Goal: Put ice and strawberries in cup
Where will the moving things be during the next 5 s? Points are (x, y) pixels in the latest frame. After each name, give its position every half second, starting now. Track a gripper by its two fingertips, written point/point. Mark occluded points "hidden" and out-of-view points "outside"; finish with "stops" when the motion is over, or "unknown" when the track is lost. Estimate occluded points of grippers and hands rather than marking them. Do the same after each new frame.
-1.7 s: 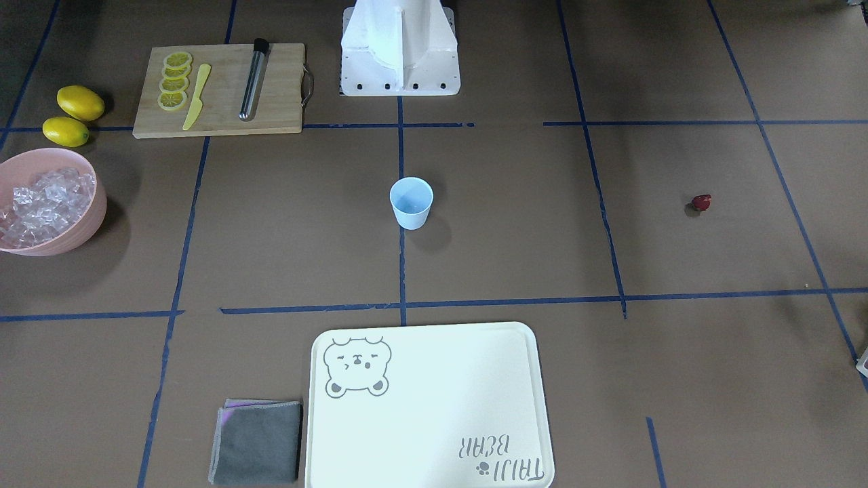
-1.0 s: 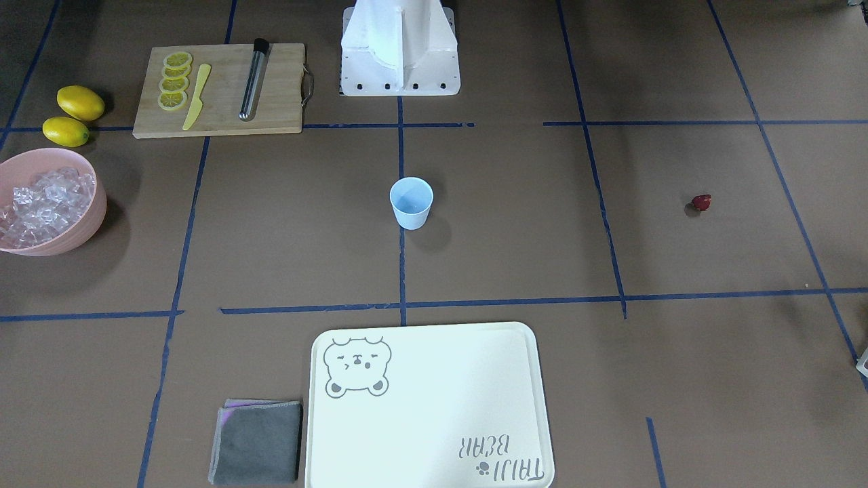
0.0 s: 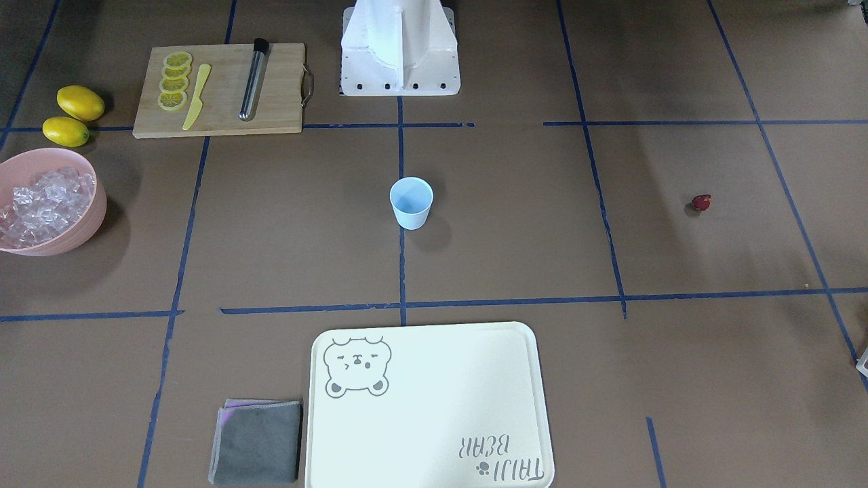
robot's right gripper: outside outside (16, 185)/outside (29, 178)/outside (63, 180)/(31, 163) (61, 197)/(30, 179) (65, 200)/(34, 182) (73, 198)/(42, 181) (71, 199)/(44, 184) (69, 200)/(46, 186) (67, 199)/(50, 189)

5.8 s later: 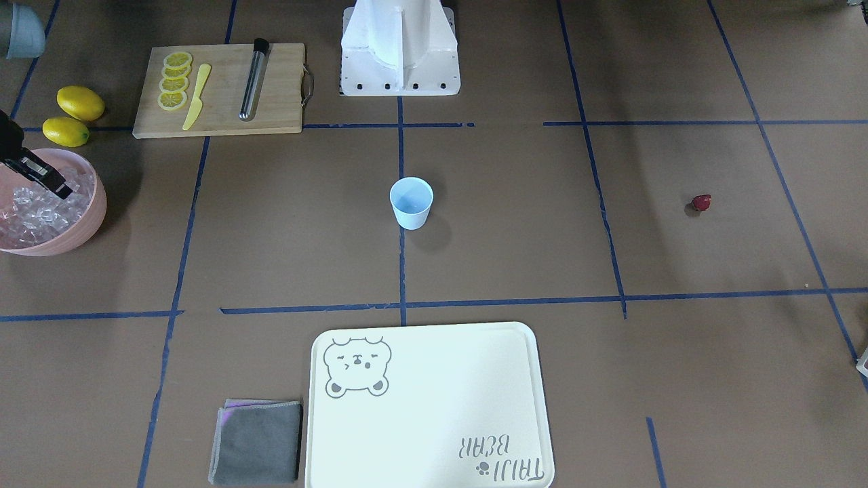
clear ice cube: (66, 194) (79, 183) (143, 177) (314, 181) (389, 181) (402, 185) (405, 194) (408, 203) stops
robot's left gripper: outside outside outside outside stops
robot's right gripper: (67, 195)/(56, 188) (81, 181)/(69, 176) (195, 177)/(183, 174) (350, 178)/(336, 175) (405, 182)/(391, 178) (413, 183)/(393, 178) (408, 189)/(379, 182) (293, 211)/(263, 204) (139, 212)/(103, 211) (39, 187)/outside (22, 181)/outside

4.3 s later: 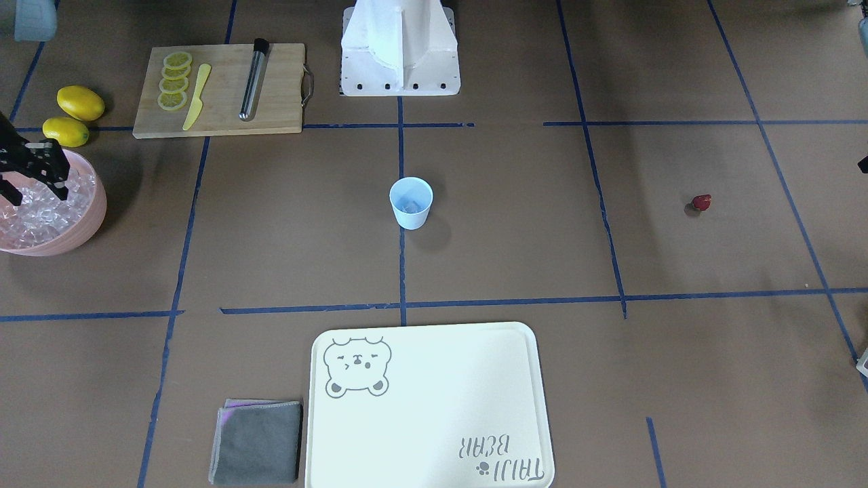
clear ice cube: (23, 197) (23, 197) (23, 197) (23, 197) (23, 196) (25, 194) (26, 192) (32, 189) (165, 178) (298, 168) (381, 177)
robot's right gripper: (63, 196)/(22, 202) (22, 181)/outside (28, 181)/outside (44, 183)/outside (42, 188)/(3, 199) (44, 190)/(8, 201) (36, 195)/(21, 199) (43, 180)/(29, 185) (140, 166)/(126, 169) (311, 164)/(299, 165) (401, 179)/(389, 179)

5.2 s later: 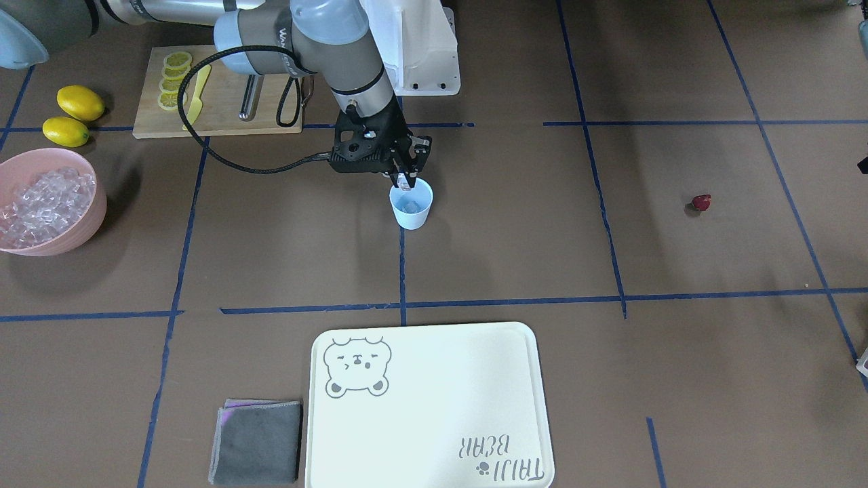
clear ice cube: (403, 182) (405, 190) (406, 198) (408, 207) stops
clear ice cube: (49, 217) (49, 217) (49, 217) (49, 217) (49, 217) (49, 217) (49, 217) (49, 217) (49, 217) (49, 217) (77, 208)
robot's right gripper: (413, 183)/(402, 184) (425, 187)/(408, 188) (425, 186)/(390, 187) (308, 203)/(272, 203) (153, 210)/(113, 212) (72, 201)/(25, 200) (53, 206)/(6, 205) (65, 209)/(20, 210) (67, 210)/(27, 211) (69, 216)/(35, 217) (60, 217)/(44, 217)

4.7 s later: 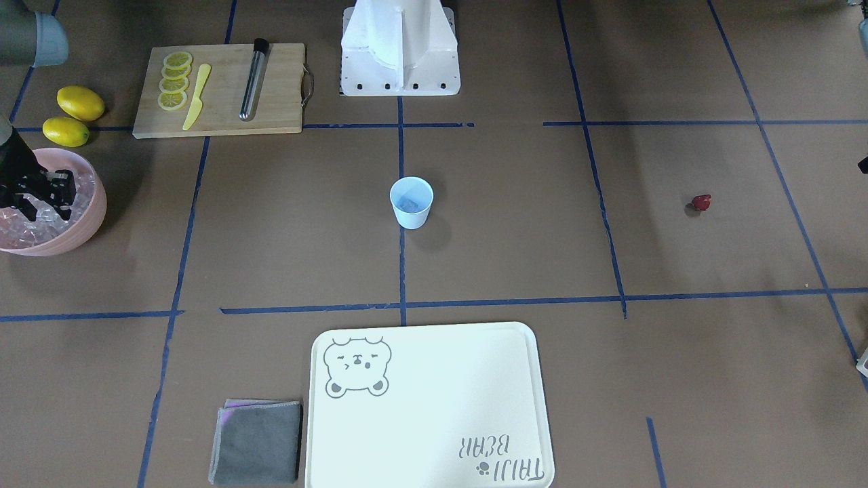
clear ice cube: (49, 217) (102, 201) (156, 184) (209, 168) (300, 159) (358, 163) (389, 177) (412, 197) (414, 205) stops
robot's left gripper: outside/(862, 167) outside/(862, 167) outside/(862, 166) outside/(862, 166) outside/(862, 166) outside/(862, 166) outside/(862, 166) outside/(862, 166) (867, 178)/(823, 177) (751, 200)/(710, 202) (719, 200)/(679, 203)
robot's right gripper: (68, 217)/(37, 218) (59, 210)/(46, 210) (85, 188)/(71, 189) (207, 169)/(197, 170) (354, 156)/(343, 156) (412, 167)/(401, 166) (416, 183)/(406, 182) (423, 187)/(398, 185) (396, 190)/(353, 186) (244, 212)/(192, 210) (212, 221)/(158, 220)

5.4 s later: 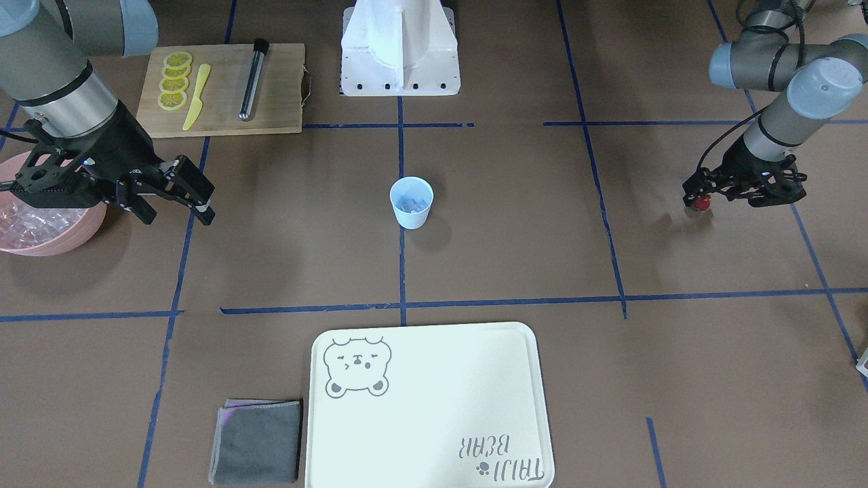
red strawberry: (700, 202) (700, 202) (700, 202) (700, 202) (700, 202) (697, 201) (651, 196) (547, 184) (443, 173) (424, 184) (411, 196)
robot's left gripper: (725, 196)/(686, 201) (726, 200)/(690, 205) (722, 203)/(689, 208) (715, 205)/(692, 208) (711, 204)/(690, 207) (705, 205)/(692, 206) (646, 210)/(634, 211) (514, 191)/(501, 192) (445, 177)/(431, 176) (423, 176)/(409, 175) (424, 180)/(406, 178)
robot's right gripper: (211, 221)/(157, 220) (212, 219)/(157, 219) (211, 217)/(158, 217) (211, 215)/(157, 215) (211, 216)/(157, 215) (211, 215)/(157, 214) (192, 217)/(138, 215) (144, 218)/(88, 218) (136, 218)/(81, 218) stops

